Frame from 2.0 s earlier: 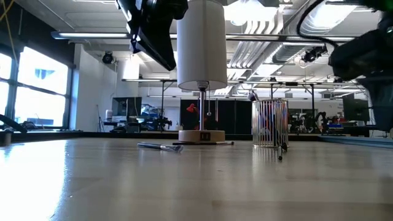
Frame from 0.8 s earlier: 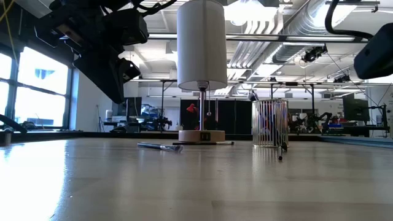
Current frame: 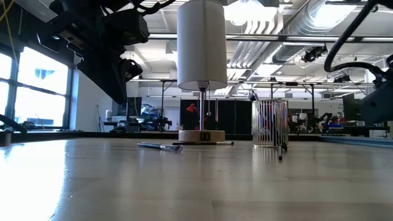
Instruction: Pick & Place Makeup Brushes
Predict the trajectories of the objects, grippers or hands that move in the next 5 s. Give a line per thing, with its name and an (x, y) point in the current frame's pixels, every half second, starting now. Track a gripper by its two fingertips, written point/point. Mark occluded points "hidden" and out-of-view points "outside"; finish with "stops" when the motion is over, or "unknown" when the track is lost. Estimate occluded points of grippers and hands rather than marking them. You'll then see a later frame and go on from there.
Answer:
large black powder brush: hidden (388, 153) (356, 143) (361, 161) (361, 161) (357, 161) (322, 121) (287, 80) (267, 70) (271, 108) (272, 117)
white-tipped black brush: hidden (370, 166) (359, 169) (355, 171) (347, 171) (298, 165) (296, 165) stops
robot's left gripper: (124, 102)/(124, 102) (125, 102)/(125, 102) (125, 102)/(125, 102) (127, 101)/(127, 101) (123, 102)/(123, 102) (124, 102)/(124, 102) (136, 97)/(136, 97) (166, 74)/(166, 74) (180, 66)/(180, 66) (181, 65)/(181, 65) (178, 75)/(174, 72)
robot's right gripper: outside (392, 162)/(392, 162) (346, 116)/(348, 116) (339, 123)/(361, 121) (312, 163)/(335, 163) (307, 148)/(309, 148) (291, 114)/(293, 114) (277, 56)/(278, 56) (262, 43)/(262, 43) (259, 72)/(261, 73) (282, 51)/(286, 56)

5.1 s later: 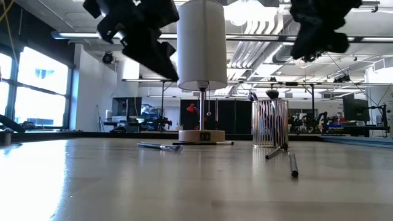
angled brush with silver ferrule: (160, 147) (160, 147) (160, 147) (160, 147) (163, 141) (182, 94) hidden hidden (257, 1) (259, 13) (264, 42)
robot's left gripper: (176, 79)/(169, 77) (175, 118)/(164, 119) (185, 136)/(173, 138) (184, 144)/(172, 146) (178, 151)/(173, 152) (201, 89)/(201, 89) outside outside outside outside outside
robot's right gripper: (292, 56)/(294, 59) (347, 102)/(347, 102) (351, 111)/(351, 111) (351, 111)/(351, 112) (351, 111)/(351, 111) (325, 105)/(326, 105) (278, 10)/(278, 17) outside outside outside (259, 48)/(260, 48)

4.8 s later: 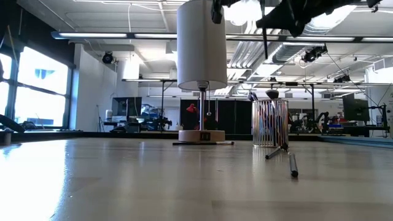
large black powder brush: (272, 117) (272, 117) (272, 117) (272, 117) (272, 117) (272, 117) (272, 117) (274, 117) (281, 116) (285, 115) (286, 115)
angled brush with silver ferrule: (264, 29) (264, 61) (264, 93) (265, 118) (265, 118) (265, 118) (265, 118) (266, 118) (269, 118) stops
slim dark-bristled brush: (276, 152) (276, 152) (276, 152) (276, 152) (276, 152) (276, 152) (276, 152) (275, 150) (271, 144) (269, 128) (266, 91)
robot's left gripper: outside outside (213, 19)/(217, 12) (149, 65)/(151, 62) (131, 37)/(131, 37) (100, 30)/(100, 29) (97, 32)/(97, 32) (97, 32)/(97, 32) (100, 34)/(100, 34) (100, 34)/(100, 34) (106, 31)/(106, 31)
robot's right gripper: (257, 24)/(257, 25) (255, 74)/(256, 74) (259, 81)/(262, 84) (265, 39)/(266, 43) (256, 43)/(256, 43) (284, 101)/(285, 101) (279, 134)/(292, 135) (272, 152)/(281, 154) (272, 147)/(272, 147) (266, 101)/(266, 102) (257, 30)/(257, 30)

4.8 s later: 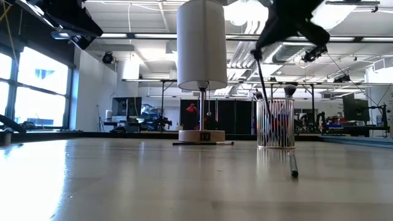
slim dark-bristled brush: (263, 85) (270, 98) (271, 110) (265, 115) stops
robot's left gripper: (102, 33)/(102, 33) (111, 27)/(111, 27) (114, 32)/(114, 32) (121, 48)/(117, 40) (76, 66)/(62, 61) outside outside outside (106, 81)/(106, 81) outside outside
robot's right gripper: (257, 47)/(257, 47) (260, 37)/(260, 37) (272, 84)/(274, 85) (276, 45)/(281, 54) (323, 75)/(323, 77) (339, 71)/(338, 72) (336, 71)/(336, 72) (334, 70)/(334, 71) (325, 67)/(325, 68) outside outside

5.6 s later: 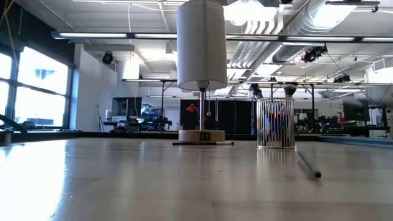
robot's left gripper: outside outside (205, 37)/(205, 37) (138, 38)/(138, 38) (108, 54)/(108, 54) (90, 54)/(90, 54) stops
robot's right gripper: outside (283, 19)/(283, 20) (315, 34)/(315, 34) (312, 42)/(312, 42) (303, 37)/(303, 37) (346, 38)/(346, 38) (378, 95)/(381, 96) outside (386, 152)/(388, 153) (392, 148)/outside outside

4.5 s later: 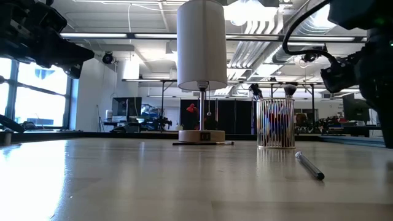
thin small-tipped black brush: hidden hidden hidden (328, 86) (290, 90) (276, 107) (280, 117) stops
robot's right gripper: (392, 148)/outside outside outside (318, 88)/(318, 88) (264, 41)/(264, 41) (261, 78)/(261, 78) (269, 31)/(271, 35) (283, 54)/(284, 55) (307, 120)/(315, 120) (287, 143)/(305, 143) (291, 156)/(300, 156)

